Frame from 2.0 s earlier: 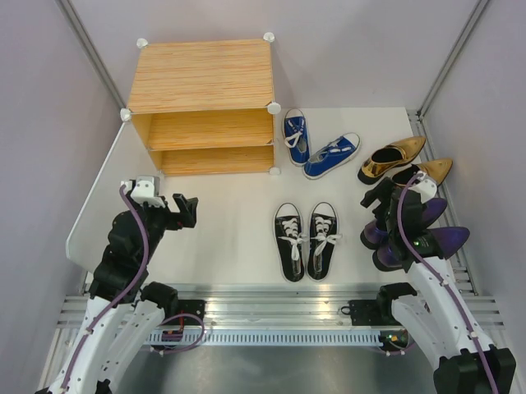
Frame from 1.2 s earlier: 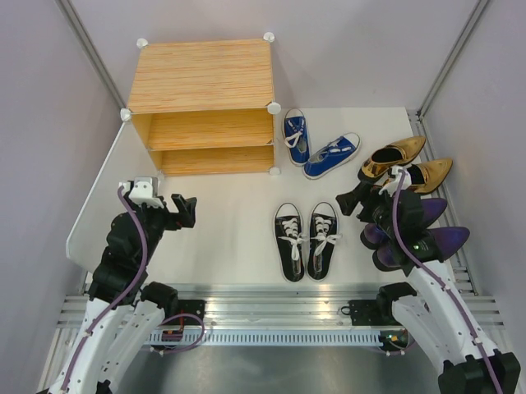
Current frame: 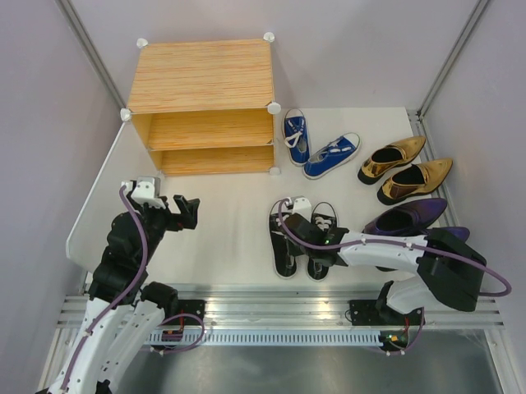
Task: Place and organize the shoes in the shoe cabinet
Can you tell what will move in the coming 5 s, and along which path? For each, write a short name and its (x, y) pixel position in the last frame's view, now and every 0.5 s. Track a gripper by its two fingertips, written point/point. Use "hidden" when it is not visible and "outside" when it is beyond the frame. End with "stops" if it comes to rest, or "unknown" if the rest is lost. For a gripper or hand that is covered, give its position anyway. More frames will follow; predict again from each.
black sneaker with white laces: (283, 239) (246, 224) (246, 224) (246, 224) (246, 224) (246, 224) (245, 224) (234, 216) (213, 204) (191, 194) (180, 165)
robot's left gripper: (168, 196)/(197, 199) (170, 196)/(199, 199) (179, 198)/(208, 201) (209, 199)/(236, 206) (229, 232)/(254, 239) (240, 230)/(257, 234) (247, 230)/(249, 230) (235, 225)/(235, 225) (209, 212)/(209, 212) (188, 200)/(188, 200) (175, 173)/(175, 173)
robot's right gripper: (288, 243)/(288, 243) (241, 224)/(256, 222) (258, 219)/(280, 217) (300, 225)/(323, 226) (305, 227)/(328, 229) (307, 228)/(330, 229) (309, 228)/(331, 229) (309, 228)/(332, 229) (309, 227)/(332, 228) (308, 225)/(332, 225) (305, 223)/(328, 223)

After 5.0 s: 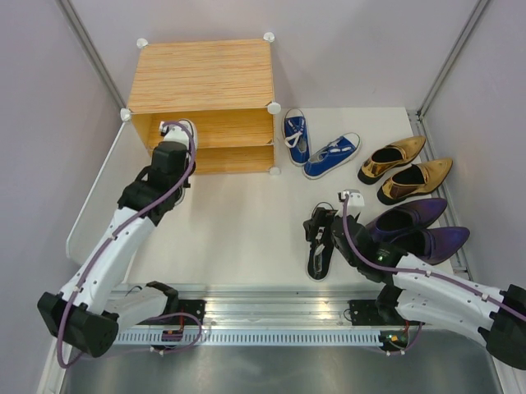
black sneaker with white laces: (179, 163) (171, 138) (171, 131) (170, 125) (170, 125) (170, 126) (170, 129) (170, 129) (170, 129) (170, 127) (170, 125)
translucent white cabinet door: (115, 205) (115, 205) (114, 204) (113, 203) (113, 203) (113, 203) (113, 203) (113, 203) (109, 202) (105, 200) (102, 199)
robot's left gripper: (175, 171)/(175, 171) (164, 148)/(164, 148) (168, 134)/(168, 134) (163, 132)/(176, 131) (162, 132)/(182, 129) (160, 147)/(185, 142) (162, 178)/(184, 170) (173, 200)/(184, 186) (162, 180)/(168, 165) (167, 170)/(172, 156) (168, 158)/(172, 148)
robot's right gripper: (305, 223)/(329, 223) (306, 220)/(330, 221) (304, 211)/(328, 212) (303, 211)/(327, 212) (301, 211)/(325, 211) (294, 214)/(316, 213) (280, 215)/(299, 215) (285, 213)/(304, 213) (291, 214)/(311, 213) (294, 215)/(315, 214) (296, 216)/(317, 216)

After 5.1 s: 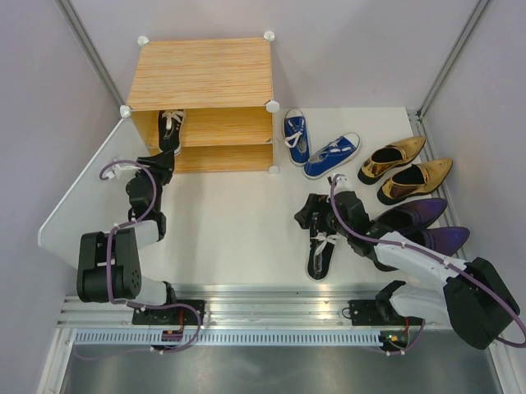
black sneaker with white laces: (170, 124) (170, 121) (169, 120) (168, 120) (168, 120) (168, 120) (168, 120) (168, 120) (168, 120) (165, 118) (161, 117)
translucent white cabinet door: (101, 199) (98, 197) (96, 196) (95, 195) stops
robot's left gripper: (168, 155)/(171, 148) (168, 149)/(169, 145) (165, 147)/(167, 143) (164, 161)/(170, 149) (152, 157)/(165, 146) (167, 133)/(184, 130) (160, 133)/(179, 130) (160, 130)/(179, 128) (160, 132)/(171, 130) (164, 130)/(164, 130) (158, 132)/(158, 132)

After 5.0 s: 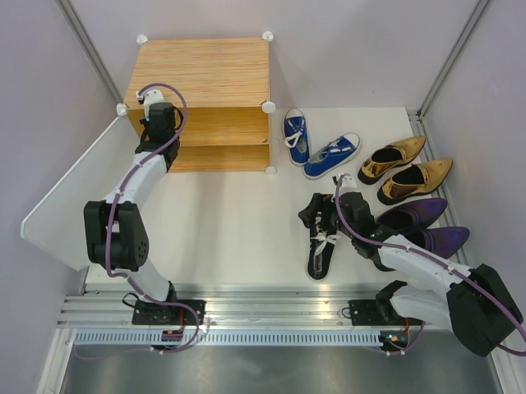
black sneaker with white laces: (322, 241) (322, 241) (322, 241) (322, 241) (322, 241) (322, 241) (322, 241) (322, 241) (322, 241) (316, 236) (299, 219)
robot's left gripper: (158, 132)/(158, 132) (148, 137)/(158, 132) (150, 141)/(164, 134) (153, 152)/(163, 146) (163, 151)/(167, 149) (164, 148)/(167, 146) (156, 146)/(160, 144) (154, 149)/(163, 145) (170, 142)/(184, 137) (189, 164)/(205, 162) (185, 164)/(202, 162)
robot's right gripper: (300, 213)/(321, 213) (300, 213)/(321, 213) (300, 213)/(321, 212) (300, 213)/(321, 212) (300, 212)/(321, 212) (300, 213)/(321, 212) (300, 213)/(321, 212) (300, 213)/(321, 212) (310, 216)/(330, 218) (304, 239)/(324, 238) (315, 236)/(315, 236)

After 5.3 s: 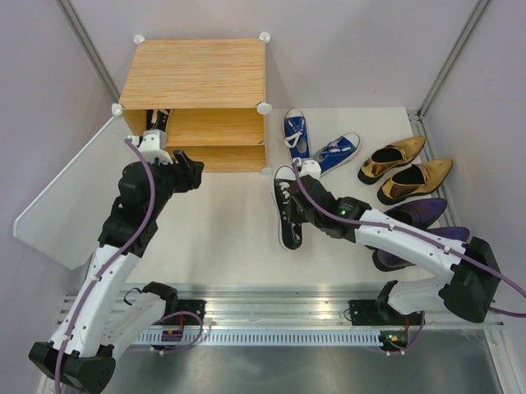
black sneaker with white laces: (288, 208) (243, 180) (219, 158) (217, 143) (221, 140) (220, 141) (221, 144) (221, 144) (221, 144) (218, 143) (196, 135)
robot's left gripper: (184, 164)/(202, 163) (196, 197)/(211, 194) (209, 200)/(222, 195) (213, 198)/(226, 192) (222, 179)/(234, 173) (222, 171)/(234, 166) (209, 170)/(229, 165) (213, 163)/(236, 163) (213, 163)/(236, 165) (211, 160)/(230, 162) (178, 156)/(198, 154)
robot's right gripper: (288, 209)/(288, 209) (245, 185)/(245, 185) (218, 158)/(218, 158) (217, 143)/(217, 143) (218, 139)/(223, 139) (209, 134)/(228, 134) (213, 134)/(236, 132) (252, 156)/(275, 151) (292, 175)/(318, 169) (302, 182)/(328, 176) (307, 189)/(332, 184)

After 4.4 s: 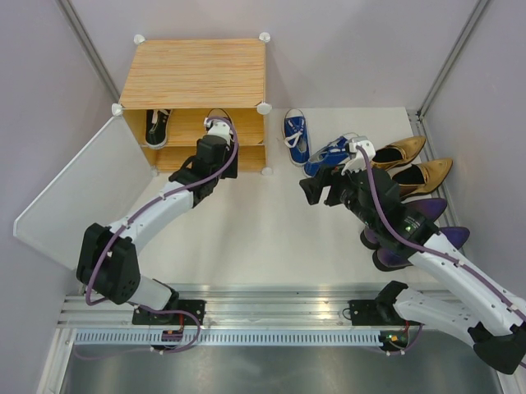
black sneaker with white laces: (221, 144) (199, 136) (184, 130) (183, 127) (184, 126) (185, 124) (187, 120) (187, 118) (184, 118) (179, 118) (175, 118)
wood-grain shoe cabinet: (197, 106) (195, 105) (193, 104) (193, 104) (193, 104) (193, 104) (193, 104) (193, 104) (191, 104) (187, 104) (183, 104)
translucent white cabinet door: (86, 193) (83, 191) (81, 190) (81, 190) (81, 190) (81, 190) (81, 190) (81, 190) (80, 190) (77, 192) (75, 193)
robot's left gripper: (212, 161)/(232, 163) (180, 156)/(199, 154) (174, 149)/(193, 148) (172, 143)/(192, 143) (174, 143)/(193, 144) (178, 143)/(197, 143) (179, 137)/(198, 136) (179, 135)/(198, 133) (174, 137)/(192, 135) (160, 139)/(179, 136) (161, 144)/(181, 141)
robot's right gripper: (302, 181)/(327, 176) (306, 188)/(332, 183) (308, 191)/(334, 186) stops

